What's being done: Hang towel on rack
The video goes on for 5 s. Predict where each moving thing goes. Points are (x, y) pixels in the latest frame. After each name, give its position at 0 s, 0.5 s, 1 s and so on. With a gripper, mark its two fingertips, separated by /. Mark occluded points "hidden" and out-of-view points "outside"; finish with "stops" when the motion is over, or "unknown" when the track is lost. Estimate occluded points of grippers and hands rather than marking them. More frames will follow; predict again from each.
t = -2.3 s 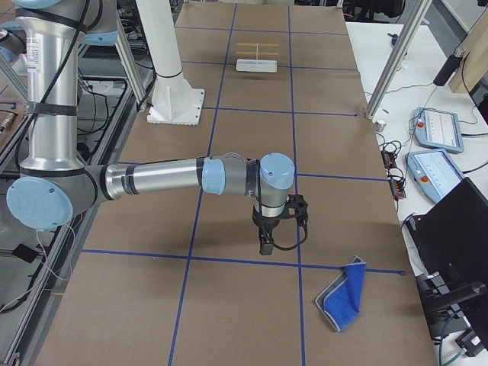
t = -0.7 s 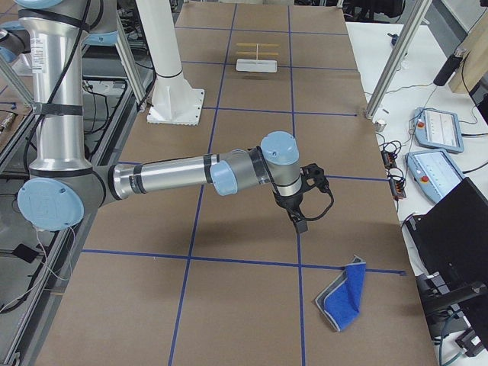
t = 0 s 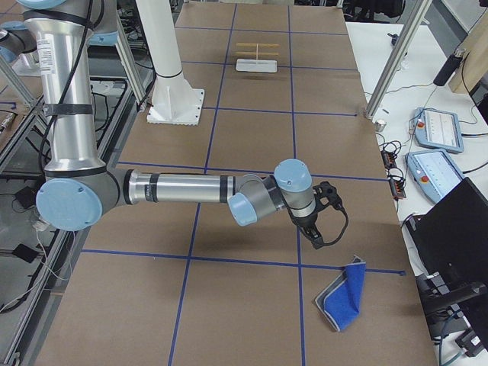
blue towel: (343, 296) (343, 296) (343, 296) (343, 296) (344, 295) (345, 295) (345, 284) (342, 250) (339, 217) (331, 186) (317, 157)
robot's left gripper: outside outside outside outside outside outside outside outside outside (292, 2)/(297, 1) (296, 19)/(307, 15)
robot's right gripper: (303, 222)/(316, 244) (337, 229)/(353, 248) (339, 245)/(354, 260) (340, 264)/(356, 279) (346, 271)/(357, 282) (355, 275)/(355, 275) (366, 267)/(366, 267) (369, 244)/(369, 244) (358, 200)/(358, 200) (336, 153)/(336, 153) (315, 120)/(315, 120)

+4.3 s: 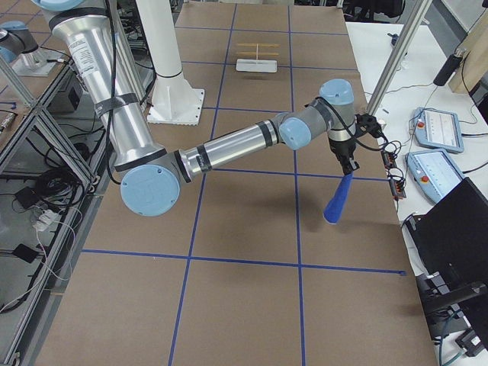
blue towel: (338, 200) (324, 171) (310, 142) (296, 113) (291, 105) (287, 99) (284, 94) (282, 91) (282, 90) stops
robot's left gripper: outside (295, 9)/(303, 6) (294, 32)/(306, 28) (289, 46)/(302, 41) (282, 58)/(295, 54) (277, 67)/(291, 62) (277, 67)/(292, 61) (277, 68)/(293, 62) (279, 68)/(293, 63) (285, 68)/(291, 65) (288, 66)/(288, 66)
robot's right gripper: (347, 173)/(347, 173) (324, 134)/(324, 134) (309, 107)/(309, 108) (298, 91)/(298, 91) (291, 79)/(291, 79) (286, 76)/(286, 76) (283, 74)/(283, 74) (282, 72)/(282, 72) stops

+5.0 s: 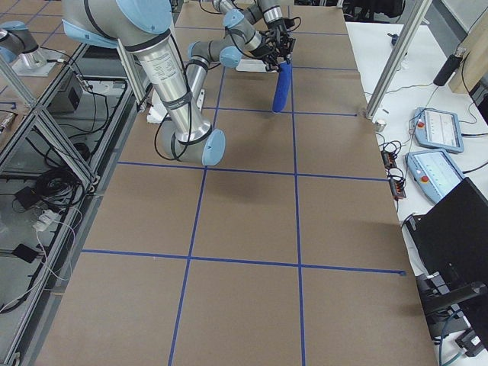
blue towel: (282, 88) (280, 83) (277, 79) (275, 74) (275, 67) (275, 61) (273, 57) (271, 53) stops
robot's left gripper: (288, 66)/(288, 66) (288, 65)/(289, 65) (287, 62)/(287, 62) (278, 56)/(278, 56) (275, 54)/(275, 54) (277, 43)/(277, 43) (275, 40)/(275, 40) (269, 38)/(269, 38) (267, 34)/(267, 34) (273, 32)/(273, 32) (275, 32)/(272, 33)
robot's right gripper: (280, 71)/(280, 71) (277, 64)/(277, 72) (282, 67)/(282, 83) (301, 94)/(304, 109) (320, 124)/(329, 139) (327, 146)/(340, 162) (328, 148)/(340, 164) (328, 150)/(340, 167) (327, 168)/(340, 186) (323, 176)/(336, 195) (321, 179)/(334, 198)

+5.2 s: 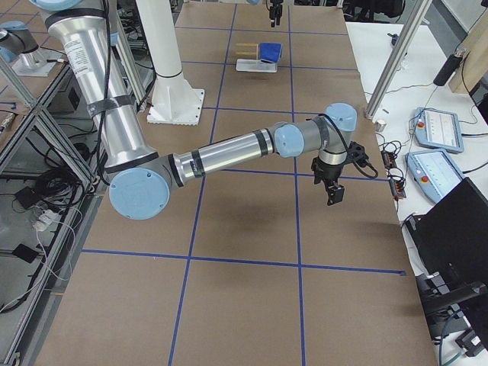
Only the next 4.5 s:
robot's left gripper: (277, 29)/(273, 31) (282, 20)/(278, 23) outside/(281, 1) outside outside outside outside outside outside outside
robot's right gripper: (317, 184)/(330, 204) (304, 210)/(315, 232) (281, 237)/(291, 262) (276, 241)/(284, 266) (279, 236)/(288, 261) (279, 235)/(288, 260) (278, 236)/(286, 261) (277, 234)/(286, 259) (274, 234)/(282, 259) (273, 234)/(280, 259)

